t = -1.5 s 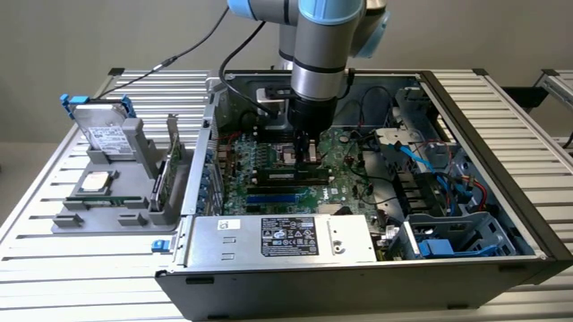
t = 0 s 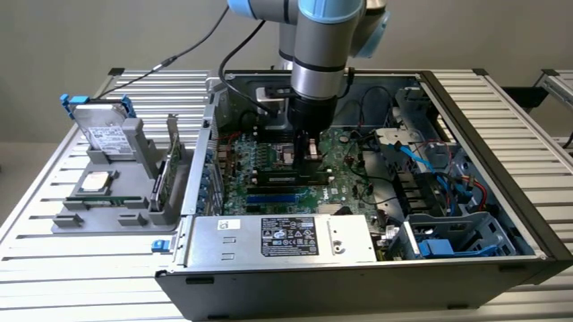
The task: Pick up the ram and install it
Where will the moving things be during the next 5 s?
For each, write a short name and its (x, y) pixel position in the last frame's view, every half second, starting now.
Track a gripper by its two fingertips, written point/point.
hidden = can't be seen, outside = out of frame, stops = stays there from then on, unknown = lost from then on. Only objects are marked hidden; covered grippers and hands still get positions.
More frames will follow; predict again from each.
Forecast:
gripper: (298, 170)/(301, 181) (298, 162)/(301, 175) (299, 161)/(302, 172) (300, 165)/(301, 168) (300, 167)/(300, 167) (300, 167)/(300, 167) (300, 167)/(300, 167) (305, 168)/(306, 168) (311, 169)/(311, 169) stops

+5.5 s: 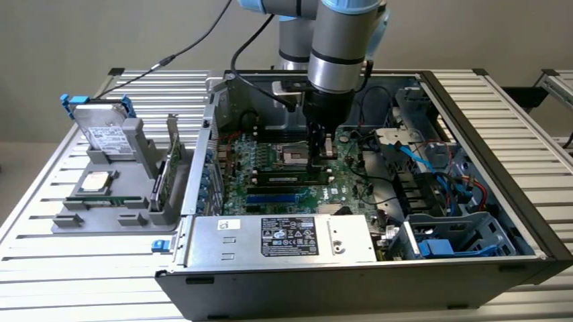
gripper: (313, 172)/(313, 172) (312, 173)/(312, 173) (312, 174)/(312, 174) (312, 174)/(312, 174) (312, 171)/(312, 171) (307, 171)/(307, 172) (302, 171)/(302, 171) (297, 171)/(297, 171) (293, 171)/(293, 171) (289, 171)/(289, 171) (286, 171)/(286, 171)

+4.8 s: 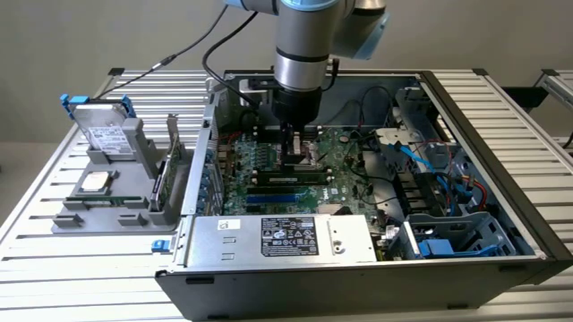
gripper: (287, 171)/(287, 171) (285, 172)/(285, 172) (285, 174)/(285, 174) (285, 169)/(285, 169) (287, 169)/(287, 169) (295, 170)/(295, 170) stops

